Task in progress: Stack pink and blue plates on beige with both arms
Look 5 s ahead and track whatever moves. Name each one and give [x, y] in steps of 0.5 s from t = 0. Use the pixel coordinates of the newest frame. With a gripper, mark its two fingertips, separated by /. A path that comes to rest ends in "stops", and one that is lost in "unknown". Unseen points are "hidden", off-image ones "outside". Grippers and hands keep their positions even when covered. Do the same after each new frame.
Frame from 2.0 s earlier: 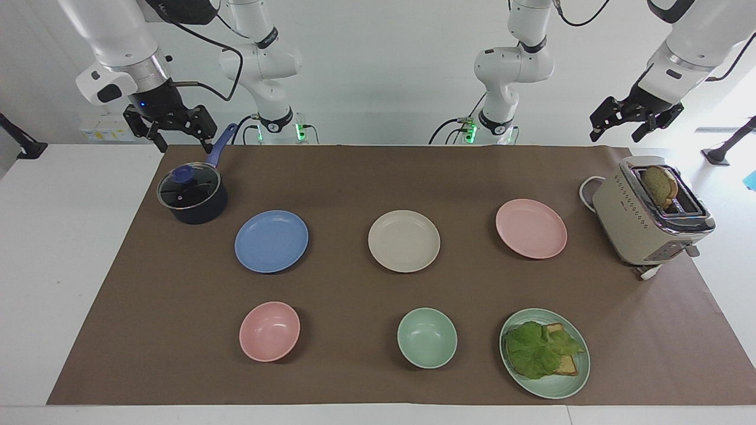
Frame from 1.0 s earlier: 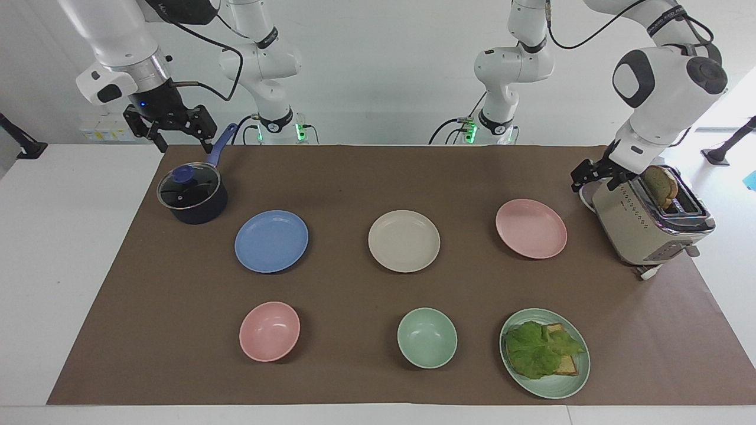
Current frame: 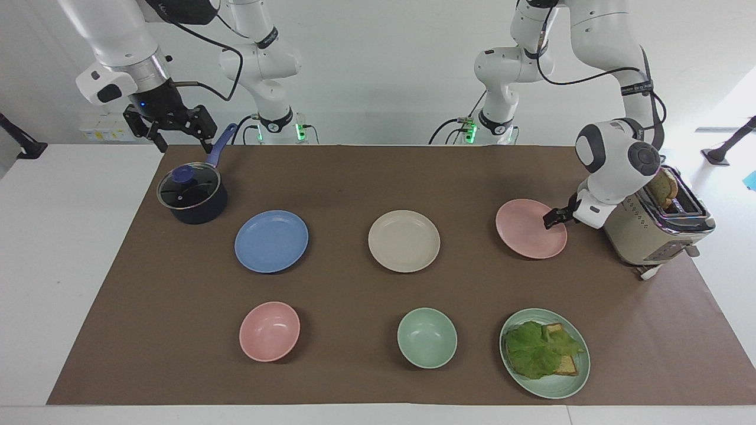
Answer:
pink plate: [532, 228] [531, 228] [529, 225] [513, 219] [479, 219] [441, 218] [415, 223] [403, 235] stops
robot's left gripper: [549, 227]/[576, 221] [549, 224]/[564, 221] [556, 217]/[559, 217] [558, 207]/[560, 207] [522, 209]/[524, 209] [459, 212]/[461, 212] [433, 217]/[434, 217] [428, 225]/[438, 224] [429, 225]/[456, 224] [513, 219]/[545, 215] [575, 190]/[612, 187]
robot's right gripper: [166, 149]/[208, 150] [166, 149]/[208, 150] [166, 149]/[208, 150] [166, 149]/[208, 150] [166, 149]/[208, 150] [166, 149]/[208, 150] [166, 149]/[208, 150] [166, 149]/[208, 150] [165, 156]/[207, 157] [183, 192]/[222, 190] [209, 229]/[243, 227]

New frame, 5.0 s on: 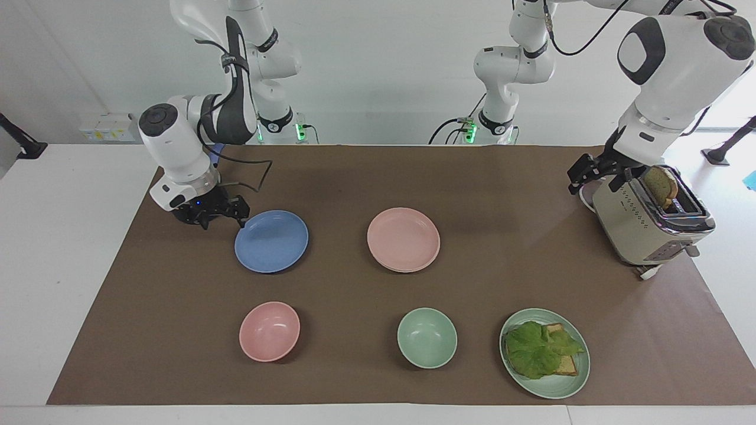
blue plate: [272, 241] [272, 241] [272, 241] [272, 242] [265, 236] [280, 225] [338, 225] [384, 231] [398, 237] stops
robot's right gripper: [208, 227]/[242, 226] [217, 245]/[249, 241] [226, 250]/[248, 247] [238, 249]/[240, 249] [229, 245]/[230, 245] [226, 224]/[227, 224] [299, 221]/[301, 221] [348, 225]/[350, 225] [363, 234]/[365, 234] [365, 236]/[366, 236] [361, 235]/[372, 234]

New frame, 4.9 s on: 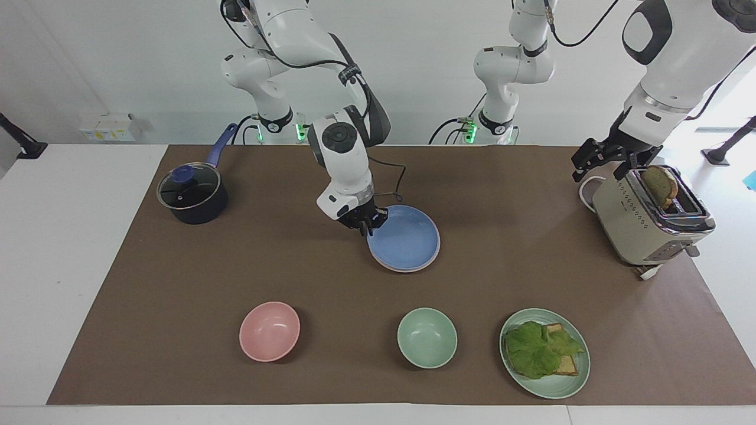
robot's right gripper: [364, 234]/[370, 234] [331, 242]/[363, 243] [269, 230]/[305, 231] [229, 206]/[265, 207] [172, 192]/[209, 193] [144, 150]/[186, 152] [148, 150]/[190, 152] [154, 145]/[198, 147] stops

